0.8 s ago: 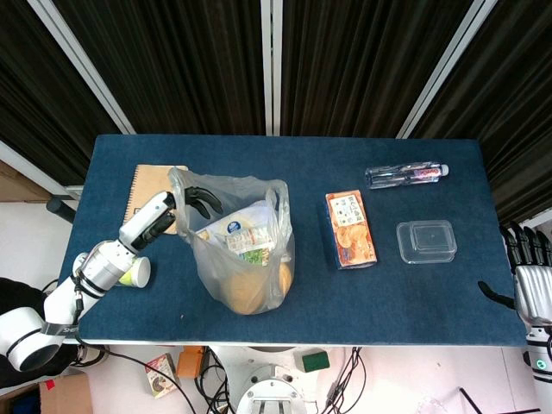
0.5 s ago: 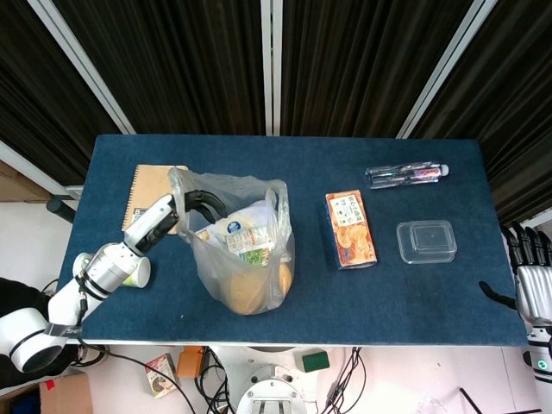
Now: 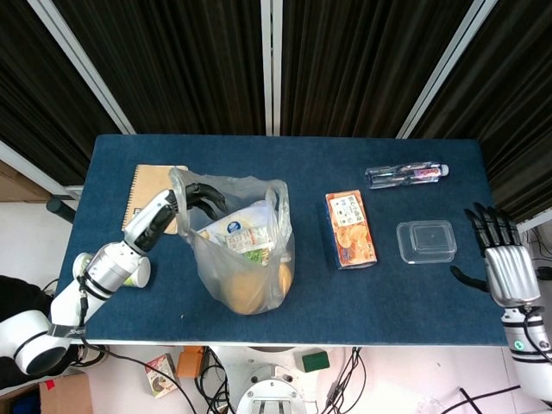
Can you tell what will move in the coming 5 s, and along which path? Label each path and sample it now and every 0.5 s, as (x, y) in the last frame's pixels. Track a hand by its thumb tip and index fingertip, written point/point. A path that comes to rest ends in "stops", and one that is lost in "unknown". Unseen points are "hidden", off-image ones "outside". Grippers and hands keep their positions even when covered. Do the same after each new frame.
translucent plastic grocery bag: (241, 239) (241, 239) (241, 239) (242, 239) (243, 238) (243, 237) (244, 236) (244, 235) (243, 233) (241, 234) (240, 228)
left robot hand: (173, 210)/(226, 210) (174, 205)/(228, 208) (174, 202)/(230, 207) (176, 203)/(235, 209) (189, 202)/(247, 206) (208, 193)/(264, 207) (219, 183)/(272, 209) (219, 182)/(269, 221) (204, 175)/(253, 232) (184, 155)/(244, 214) (186, 139)/(262, 182)
right robot hand: (451, 268)/(467, 210) (364, 244)/(365, 178) (286, 223)/(275, 151) (247, 215)/(229, 139) (228, 199)/(203, 112) (216, 177)/(196, 91) (217, 171)/(200, 84) (227, 162)/(216, 74) (257, 160)/(251, 71) (302, 179)/(300, 97) (381, 218)/(391, 146)

